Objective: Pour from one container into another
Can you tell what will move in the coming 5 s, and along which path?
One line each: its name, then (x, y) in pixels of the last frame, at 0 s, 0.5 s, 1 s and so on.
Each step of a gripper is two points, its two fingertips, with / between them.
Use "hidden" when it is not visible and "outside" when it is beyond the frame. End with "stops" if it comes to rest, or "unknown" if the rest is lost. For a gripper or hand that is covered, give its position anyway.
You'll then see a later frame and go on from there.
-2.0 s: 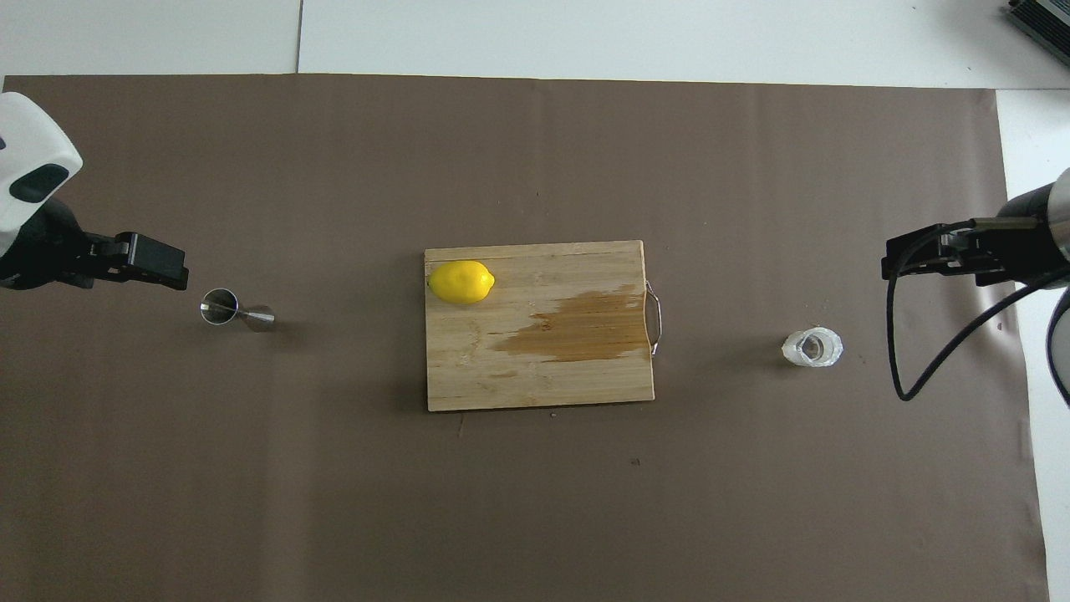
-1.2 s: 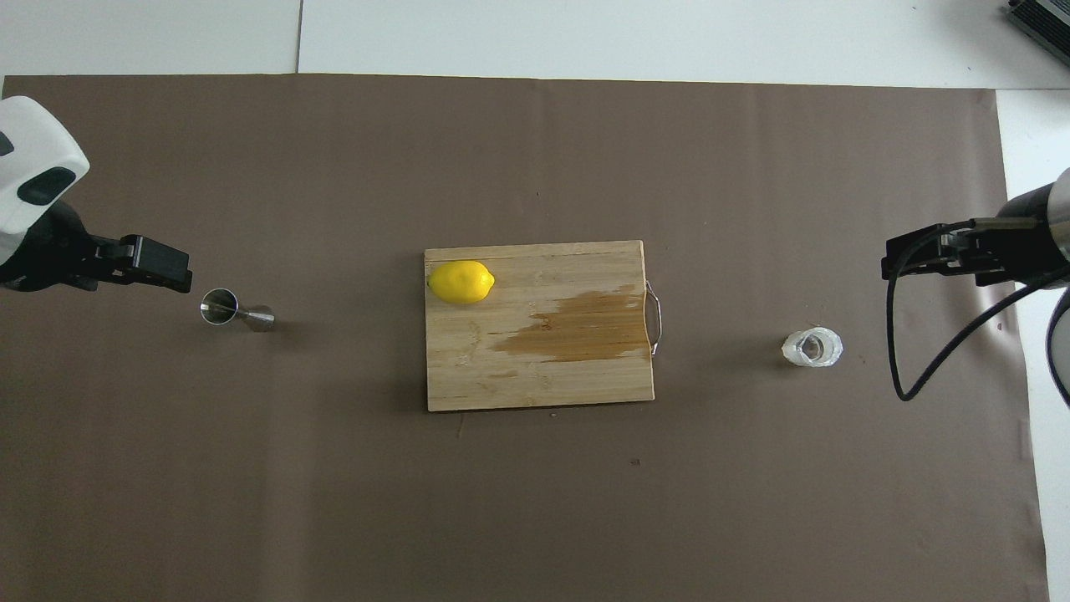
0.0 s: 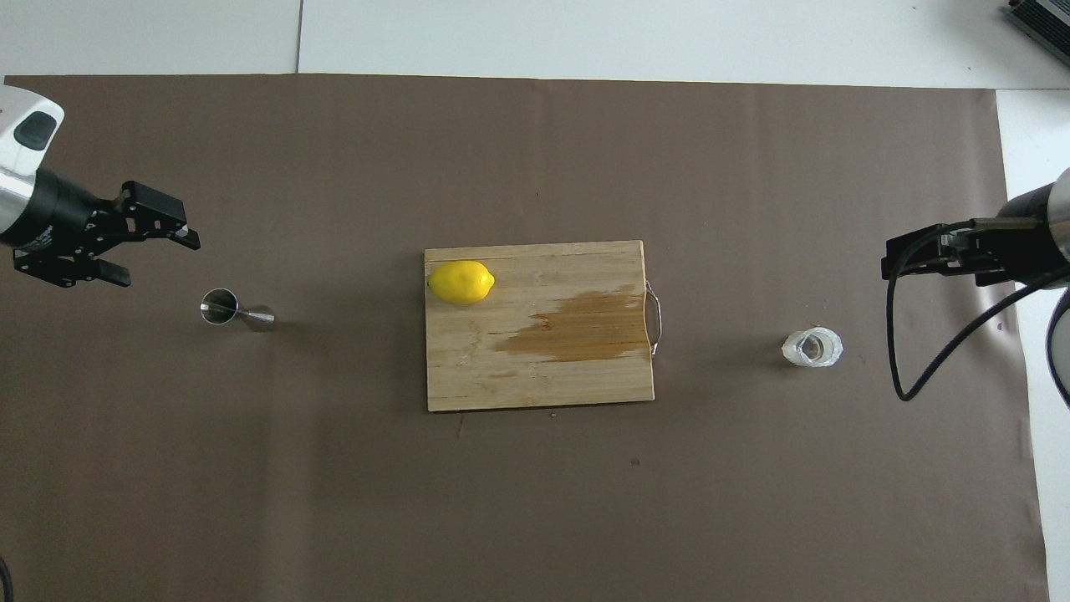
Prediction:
metal jigger: (236, 311) (236, 311) (236, 311) (236, 311) (236, 311) (236, 311) (236, 311) (236, 311) (236, 310) (255, 290) (325, 250)
robot's left gripper: (216, 222)/(177, 284) (205, 220)/(203, 295) (197, 255)/(215, 321) (181, 275)/(208, 332) (197, 280)/(226, 335) (210, 276)/(239, 331) (206, 279)/(235, 333) (209, 282)/(235, 328) (219, 289)/(235, 318) (233, 268)/(247, 300) (314, 218)/(328, 253)

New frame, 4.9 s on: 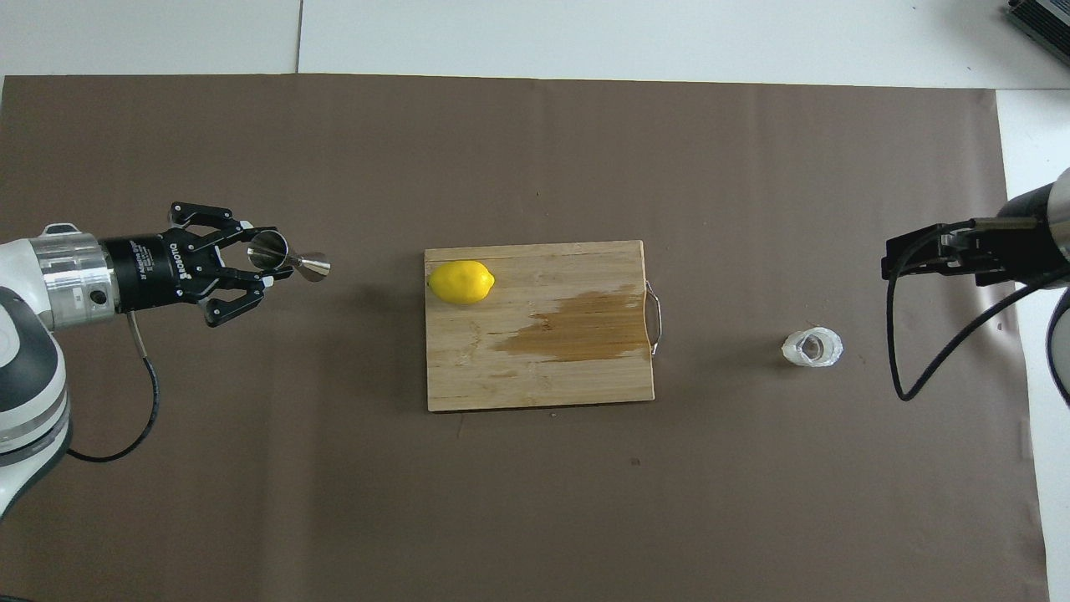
metal jigger: (286, 256) (433, 235) (556, 272) (608, 309) (621, 323) (627, 331) stops
robot's left gripper: (279, 228)/(293, 263) (417, 206)/(435, 242) (554, 248)/(575, 282) (607, 289)/(625, 321) (622, 311)/(638, 342) (618, 308)/(638, 346) (617, 288)/(642, 353) (568, 239)/(573, 314) (487, 209)/(466, 278) (379, 210)/(340, 265) (306, 233)/(245, 260)
robot's right gripper: (974, 273)/(886, 268) (974, 273)/(886, 268) (974, 273)/(886, 268) (974, 273)/(886, 268) (974, 273)/(886, 268) (973, 273)/(886, 268) (974, 273)/(886, 268) (960, 273)/(874, 279) (922, 266)/(859, 311) (886, 290)/(857, 355) (846, 306)/(844, 372)

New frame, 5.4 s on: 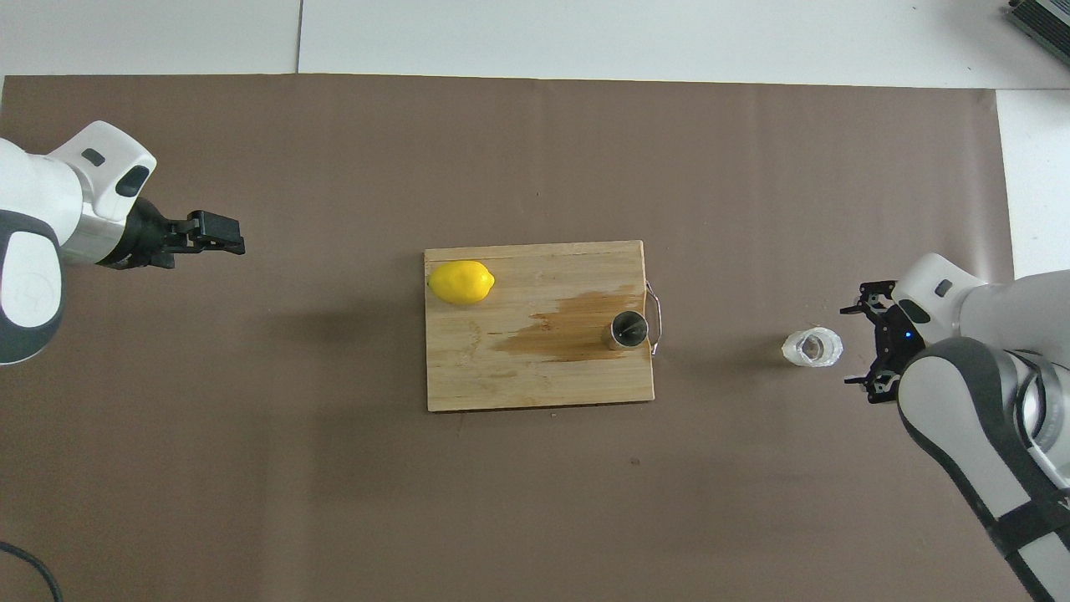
small clear glass: (813, 348) (813, 348) (813, 348) (809, 335) (788, 315) (756, 305) (699, 294) hidden (692, 283) (689, 284) (683, 288)
robot's left gripper: (235, 245)/(169, 259) (155, 246)/(81, 251) (123, 272)/(28, 264) (129, 288)/(36, 280) (144, 285)/(50, 280) (167, 287)/(72, 283) (152, 293)/(57, 289) (143, 312)/(48, 304) stops
robot's right gripper: (841, 312)/(846, 375) (809, 308)/(816, 367) (801, 318)/(806, 366) (796, 316)/(798, 348) (738, 289)/(738, 322) (705, 277)/(703, 311) (671, 271)/(671, 307) (660, 257)/(665, 293) (672, 272)/(682, 307) (672, 267)/(686, 302) (666, 276)/(684, 309)

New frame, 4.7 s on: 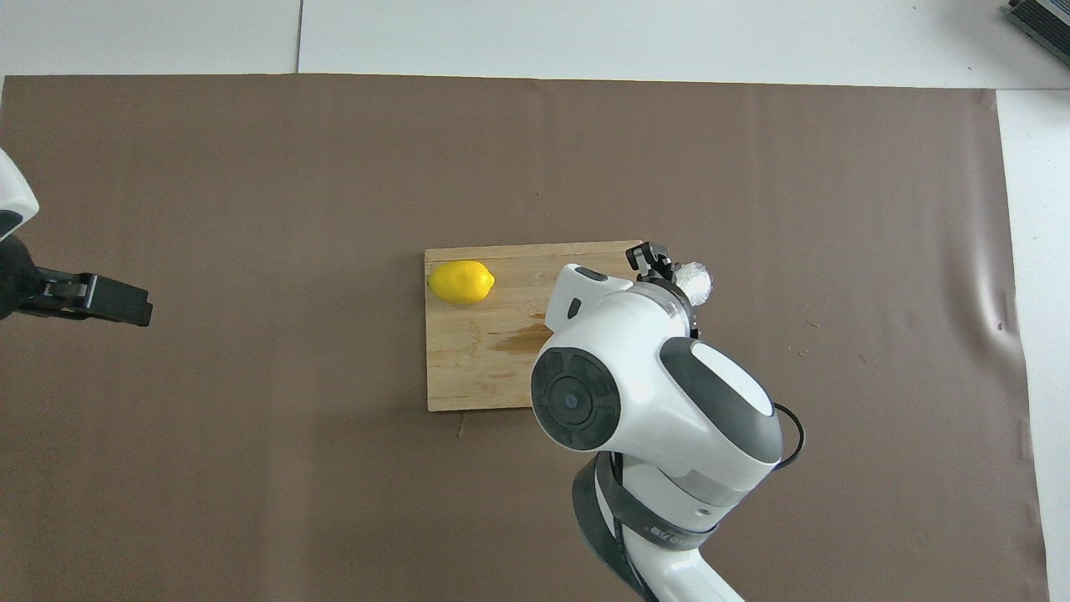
small clear glass: (687, 284) (680, 291) (686, 300) (681, 305) (676, 310) (666, 313) (663, 314) (667, 311) (670, 313) (680, 309) (686, 321)
robot's right gripper: (670, 269)/(686, 303) (670, 279)/(689, 312) (670, 284)/(689, 316) (671, 285)/(689, 318) (660, 292)/(678, 325) (652, 292)/(671, 324) (652, 292)/(670, 323) (658, 292)/(677, 324) (659, 292)/(677, 324) (670, 289)/(682, 324) (672, 305)/(675, 342)

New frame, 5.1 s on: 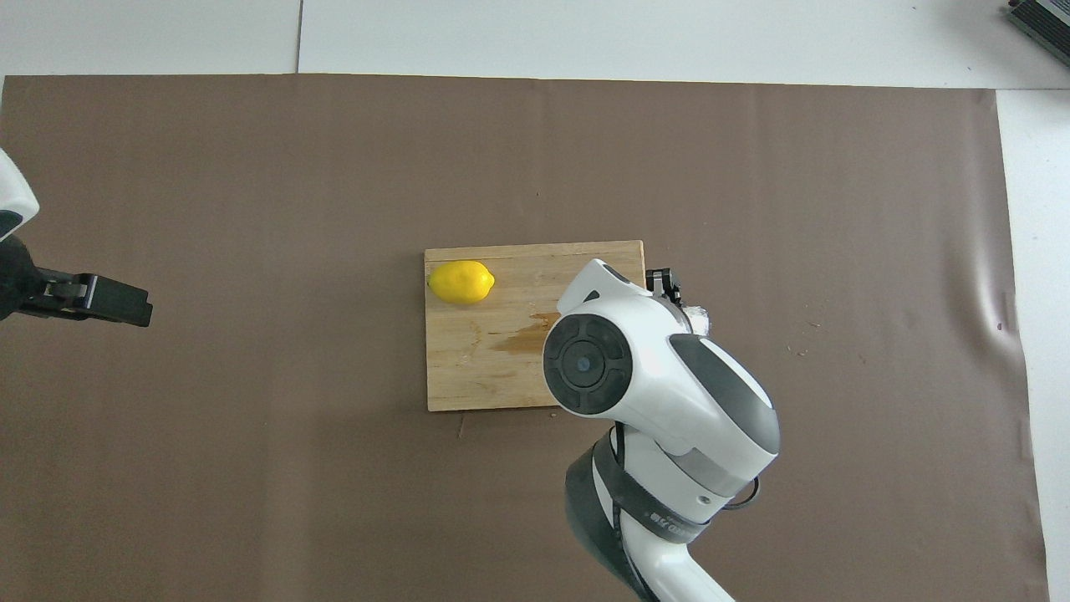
small clear glass: (687, 323) hidden (757, 319) (795, 329) (818, 341) (815, 350) stops
robot's right gripper: (677, 306)/(680, 342) (721, 302)/(721, 337) (767, 299)/(769, 333) (806, 310)/(811, 342) (807, 326)/(812, 357) (804, 330)/(810, 371) (814, 315)/(818, 376) (842, 255)/(833, 327) (861, 201)/(819, 272) (893, 208)/(819, 247) (943, 241)/(854, 247)

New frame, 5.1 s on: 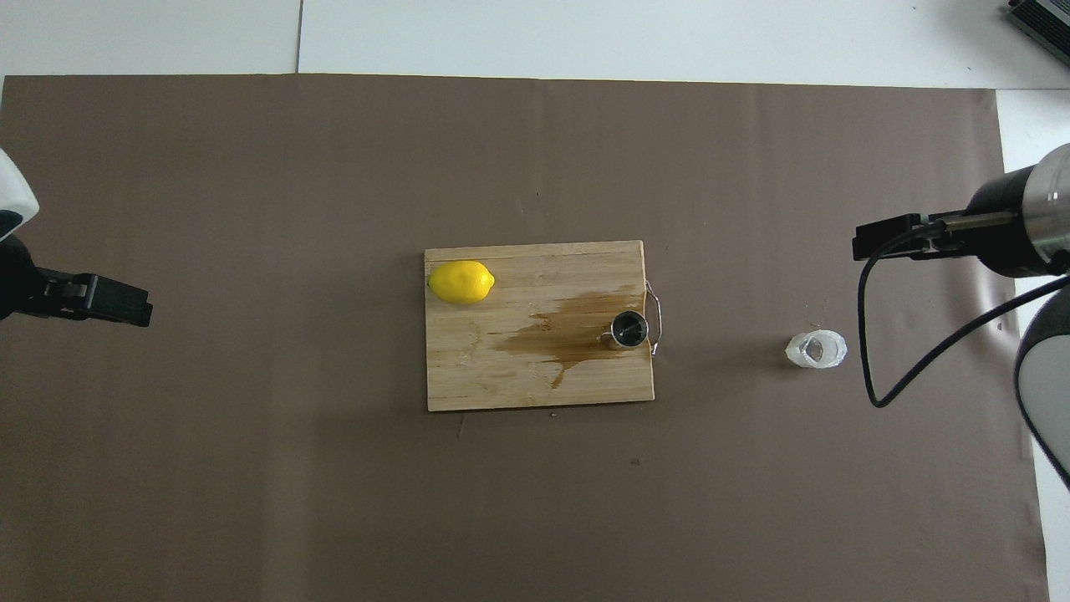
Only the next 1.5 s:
robot's right gripper: (948, 245)/(859, 248) (966, 253)/(876, 252) (986, 262)/(893, 260) (988, 266)/(896, 264)

